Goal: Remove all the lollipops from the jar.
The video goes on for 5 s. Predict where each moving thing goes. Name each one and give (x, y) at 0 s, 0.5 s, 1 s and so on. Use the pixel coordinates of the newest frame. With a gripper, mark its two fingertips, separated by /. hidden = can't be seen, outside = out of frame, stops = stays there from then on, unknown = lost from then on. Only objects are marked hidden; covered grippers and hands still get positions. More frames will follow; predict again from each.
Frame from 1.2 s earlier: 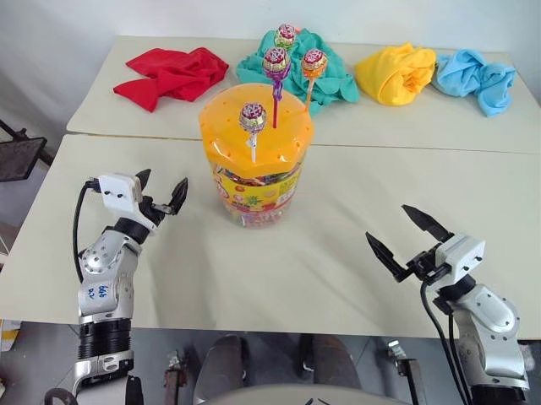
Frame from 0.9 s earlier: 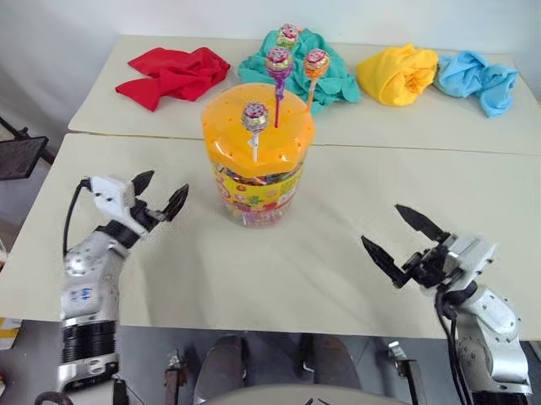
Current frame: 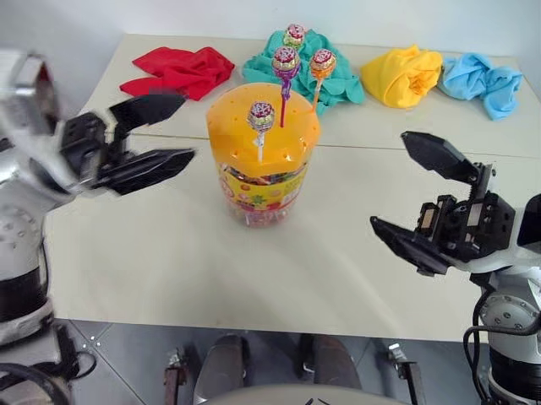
white-stick lollipop: (261, 128) (255, 126) (203, 110) (121, 139) (128, 239) (121, 246) (122, 246) (121, 247) (114, 251) (116, 250) (119, 248)
orange lollipop: (320, 74) (315, 73) (314, 73) (309, 73) (311, 73) (302, 73) (343, 52) (411, 103) (396, 226) (361, 229) (357, 229)
purple lollipop: (285, 80) (279, 79) (279, 80) (274, 81) (273, 81) (264, 80) (270, 81) (267, 82) (253, 83) (258, 82) (268, 71)
green lollipop: (292, 49) (286, 48) (285, 48) (279, 48) (280, 48) (272, 47) (277, 48) (275, 49) (263, 50) (267, 49) (273, 49)
left gripper: (186, 98)/(196, 152) (258, 116)/(269, 155) (225, 120)/(229, 126) (141, 146)/(146, 149) (123, 222)/(133, 230) (95, 162)/(112, 182) (119, 139)/(132, 163) (156, 162)/(165, 194) (155, 169)/(165, 202) (123, 140)/(137, 166) (131, 140)/(143, 167)
right gripper: (370, 218)/(402, 134) (356, 224)/(387, 153) (343, 233)/(371, 161) (328, 254)/(343, 177) (330, 213)/(346, 155) (300, 114)/(329, 81) (311, 77)/(330, 63) (385, 118)/(390, 112) (395, 202)/(401, 190) (320, 152)/(331, 126) (250, 113)/(260, 94)

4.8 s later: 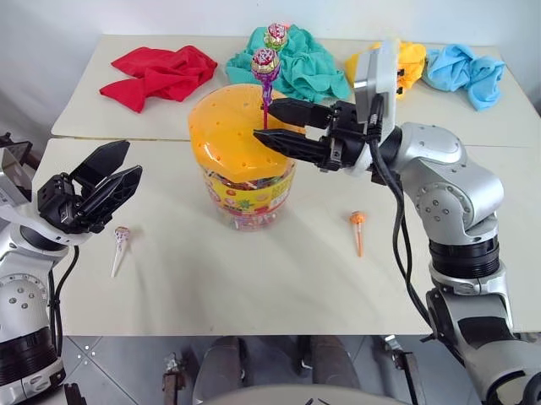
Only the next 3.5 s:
white-stick lollipop: (120, 247) (118, 249) (114, 251) (117, 250) (119, 248) (111, 254) (111, 254) (108, 261)
purple lollipop: (265, 81) (273, 56) (430, 175) (427, 201) (427, 222) (418, 219) stops
green lollipop: (275, 49) (270, 49) (264, 49) (267, 49) (274, 49) (258, 49) (281, 12) (395, 135)
left gripper: (128, 142)/(141, 167) (134, 138)/(146, 167) (185, 180)/(192, 219) (145, 147)/(158, 177) (113, 120)/(129, 141) (129, 128)/(145, 149) (133, 128)/(149, 153) (175, 194)/(181, 231)
right gripper: (253, 132)/(267, 105) (245, 84)/(249, 78) (422, 189)/(425, 185) (378, 154)/(388, 129) (314, 107)/(330, 71) (243, 80)/(263, 54) (260, 32)/(268, 23) (383, 147)/(388, 142)

